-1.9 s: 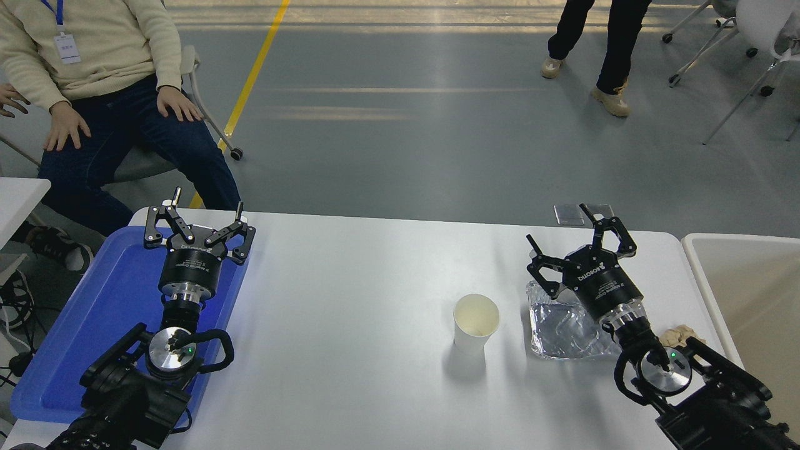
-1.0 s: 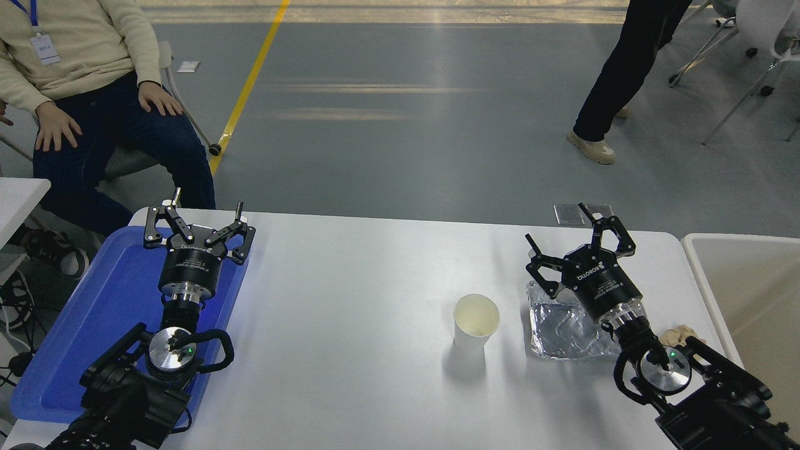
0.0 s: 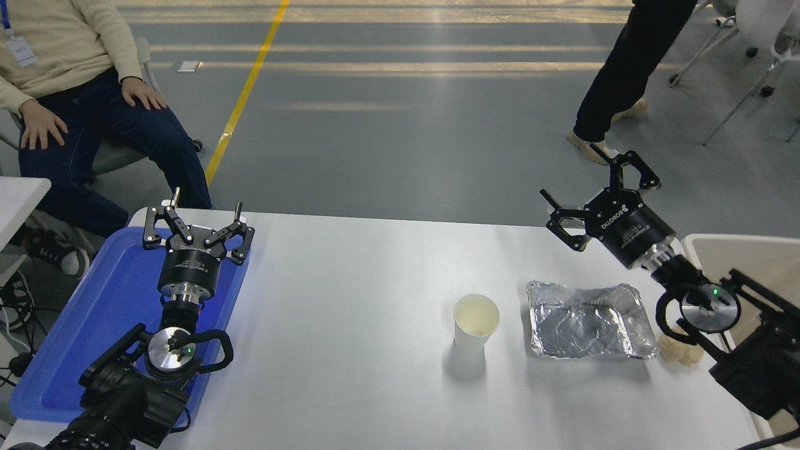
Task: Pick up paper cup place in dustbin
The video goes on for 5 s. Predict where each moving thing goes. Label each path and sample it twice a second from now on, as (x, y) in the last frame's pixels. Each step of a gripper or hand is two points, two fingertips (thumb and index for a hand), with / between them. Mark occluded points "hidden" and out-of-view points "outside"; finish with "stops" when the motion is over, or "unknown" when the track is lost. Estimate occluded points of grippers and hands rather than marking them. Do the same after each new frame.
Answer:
robot's right gripper: (586, 145)/(542, 188) (576, 99)/(548, 156) (543, 77)/(545, 136) (497, 128)/(534, 165) (482, 226)/(534, 236) (553, 290)/(614, 289) (568, 296)/(634, 298) (583, 287)/(651, 286) (580, 289)/(643, 285) (525, 297)/(580, 290) (486, 311)/(536, 305)

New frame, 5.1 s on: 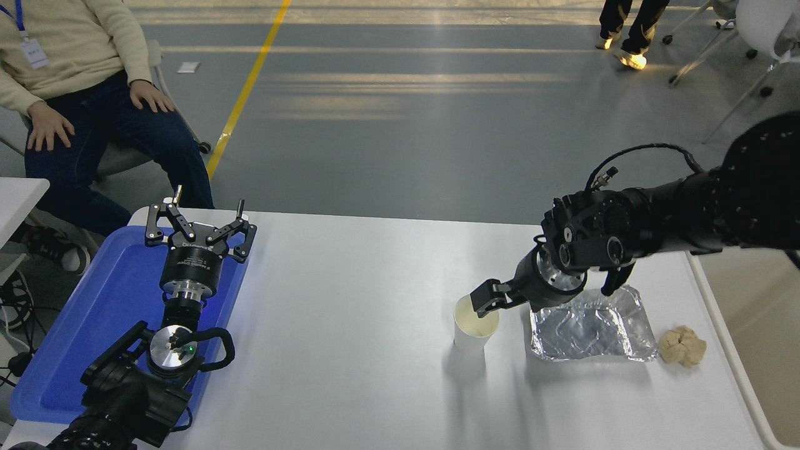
white paper cup: (475, 324) (475, 324) (474, 322) (489, 316) (496, 288) (521, 246) (544, 221) (609, 212) (725, 215) (799, 235) hidden
human hand on the left: (76, 134)/(68, 148) (66, 136)/(39, 156) (62, 136)/(29, 158) (36, 123)/(43, 144) (48, 103)/(69, 138) (44, 103)/(64, 138) (56, 95)/(52, 126) (62, 93)/(44, 118) stops
human hand on the right: (139, 108)/(156, 110) (139, 108)/(156, 110) (138, 108)/(156, 110) (118, 122)/(131, 128) (98, 148)/(101, 155) outside (102, 106)/(110, 115) stops
robot's right gripper: (482, 313)/(531, 308) (480, 319)/(526, 313) (505, 321)/(505, 321) (505, 315)/(505, 315) (511, 287)/(511, 287) (543, 239)/(543, 239) (562, 214)/(562, 214) (628, 209)/(628, 209) (755, 216)/(755, 216) outside outside

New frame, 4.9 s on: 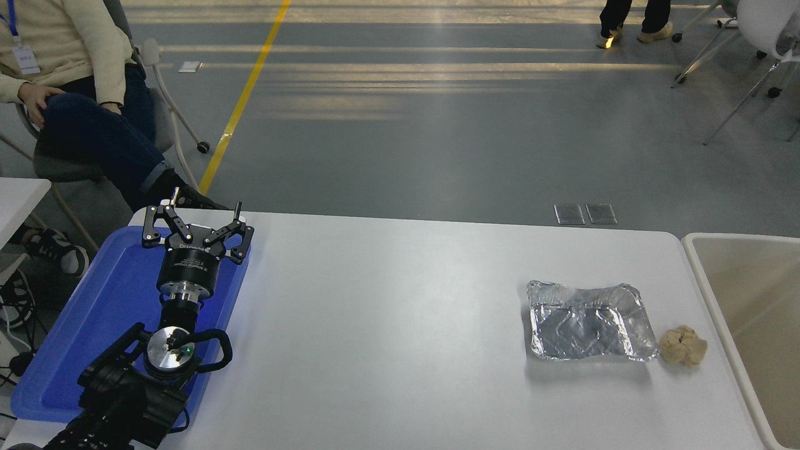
white paper cup: hidden hidden hidden (796, 331) (776, 339) hidden hidden hidden hidden hidden hidden
human hand on the right: (102, 106)/(112, 116) (100, 107)/(110, 117) (100, 109)/(110, 117) (102, 106)/(112, 116) (102, 106)/(112, 116) (99, 106)/(114, 118) (118, 116)/(130, 125) (119, 124)/(138, 136) (119, 126)/(141, 141) (82, 121)/(92, 135) (25, 118)/(15, 129)
robot's right gripper: outside outside outside outside (790, 326)/outside (779, 308)/outside (752, 234)/(795, 267) (708, 187)/(745, 220) (663, 158)/(704, 186) (605, 176)/(655, 190) (552, 198)/(611, 200)

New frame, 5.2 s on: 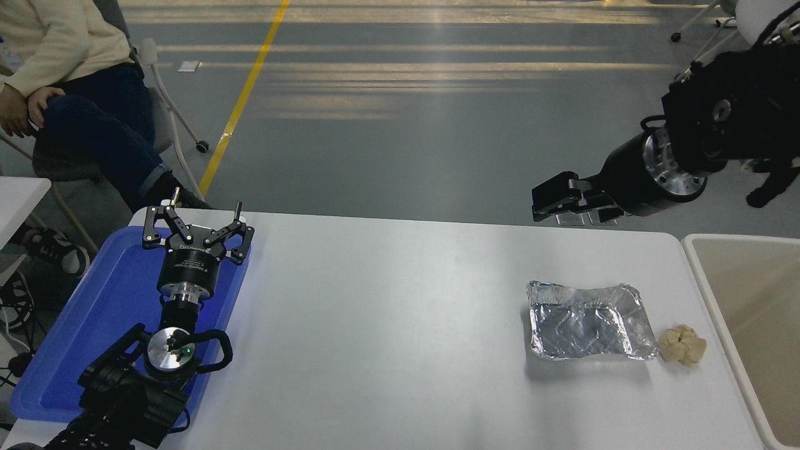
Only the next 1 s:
robot's right gripper: (539, 216)/(600, 217) (552, 265)/(619, 262) (571, 297)/(642, 292)

